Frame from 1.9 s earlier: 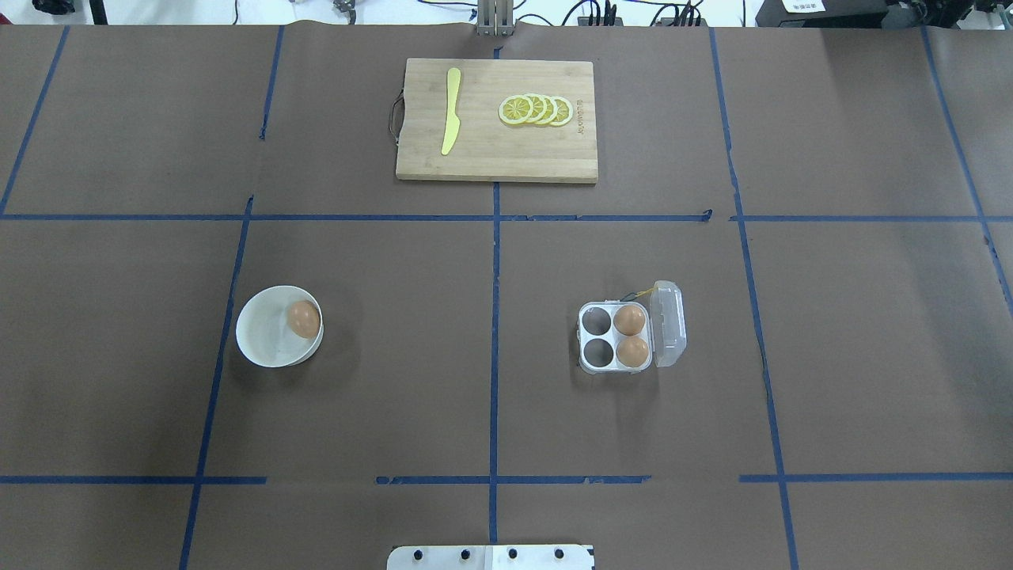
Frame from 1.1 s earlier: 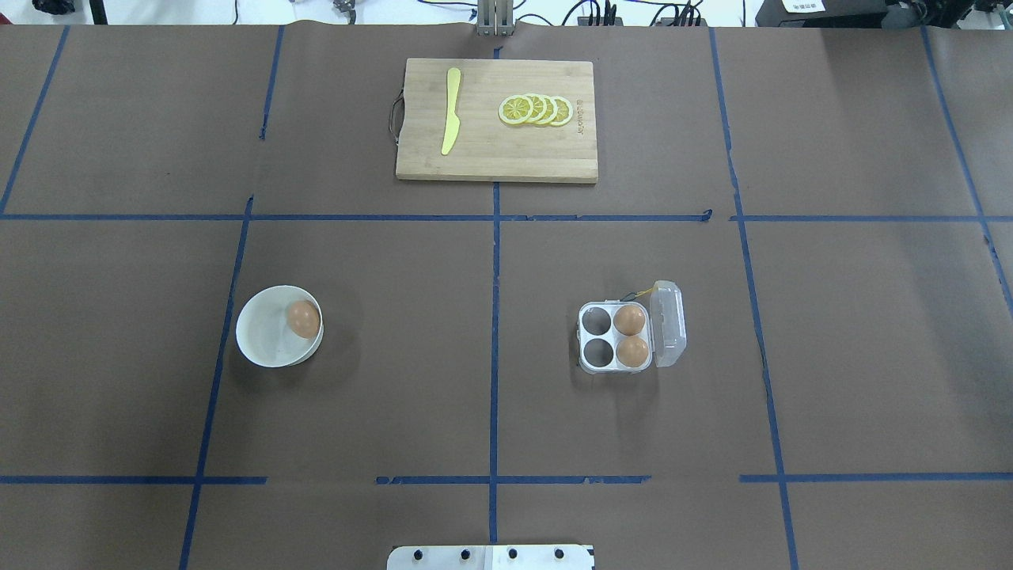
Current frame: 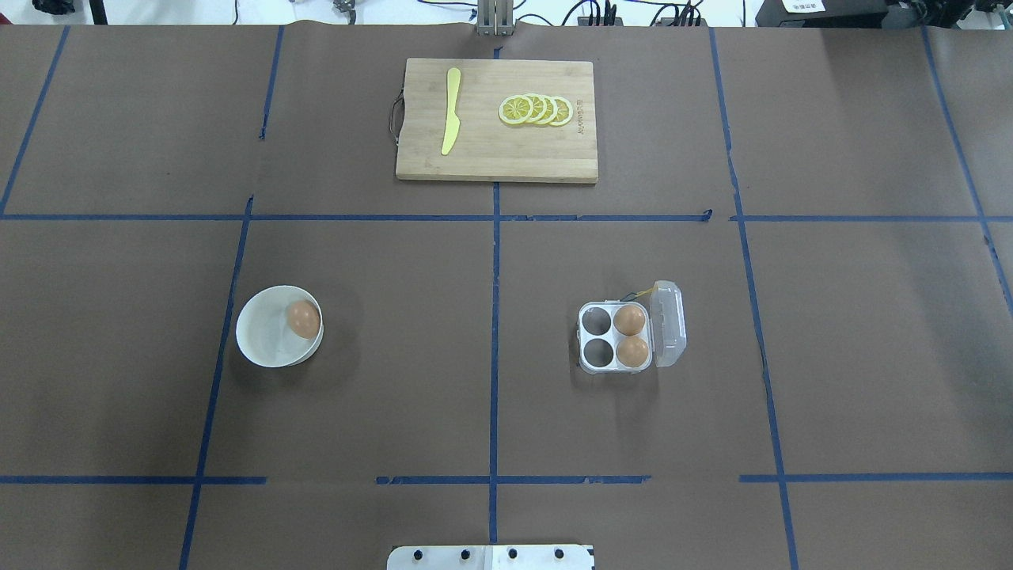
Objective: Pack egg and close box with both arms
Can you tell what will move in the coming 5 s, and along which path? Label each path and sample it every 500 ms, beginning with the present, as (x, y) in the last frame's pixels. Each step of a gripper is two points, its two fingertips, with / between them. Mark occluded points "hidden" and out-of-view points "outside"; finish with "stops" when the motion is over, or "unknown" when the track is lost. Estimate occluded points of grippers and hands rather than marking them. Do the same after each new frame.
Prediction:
robot's left gripper: outside outside outside/(13, 227) (131, 258)/(188, 239) (207, 280)/(258, 261) (255, 306)/(299, 289) (266, 312)/(309, 297) (271, 323)/(313, 310) (271, 329)/(311, 316) stops

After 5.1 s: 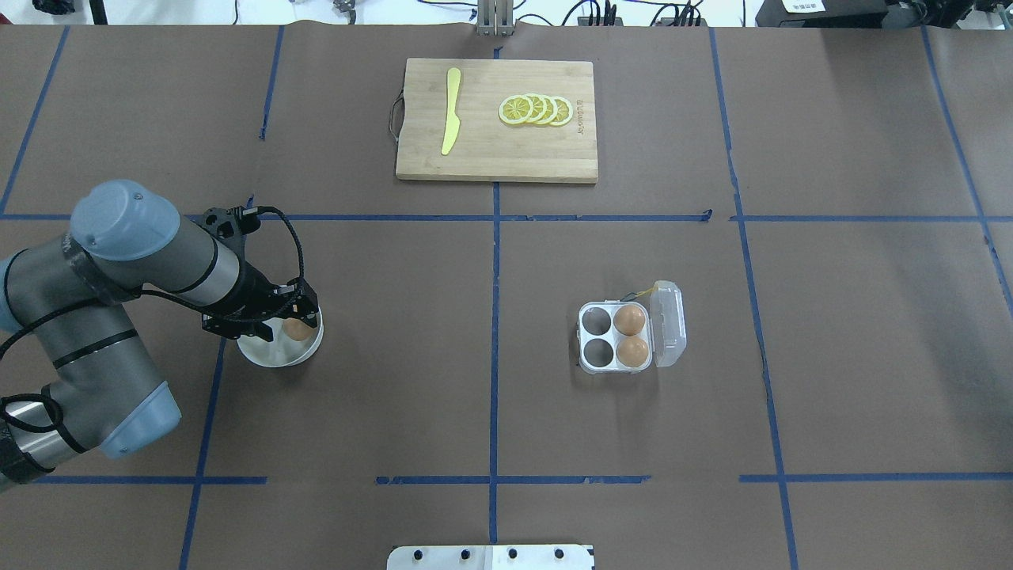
brown egg: (296, 326) (296, 326) (296, 327) (285, 328) (292, 321) (404, 305) (512, 313) (578, 323) (599, 333) (608, 337) (603, 328)
robot's left gripper: (274, 336)/(315, 324) (279, 334)/(316, 324) (285, 334)/(313, 326) (278, 333)/(307, 325) (275, 329)/(305, 321) (395, 310)/(426, 302) (512, 320)/(542, 313) (568, 331)/(598, 325) (586, 339)/(617, 332) (587, 342)/(620, 336) (576, 344)/(630, 333)

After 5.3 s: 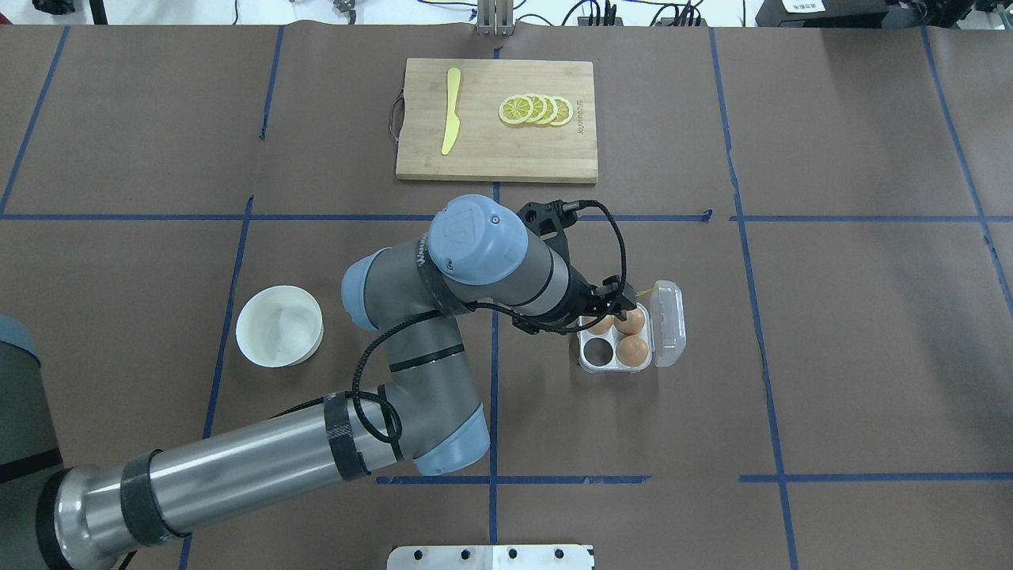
robot's left gripper: (568, 332)/(622, 319) (461, 273)/(515, 266) (308, 188)/(357, 194) (203, 157)/(250, 171) (44, 163)/(93, 186) outside outside outside outside outside outside
robot's right gripper: outside (918, 210)/(971, 208) (733, 265)/(785, 274) (573, 293)/(631, 307) (567, 244)/(633, 265) (762, 170)/(829, 186) (1005, 178)/outside outside outside stops

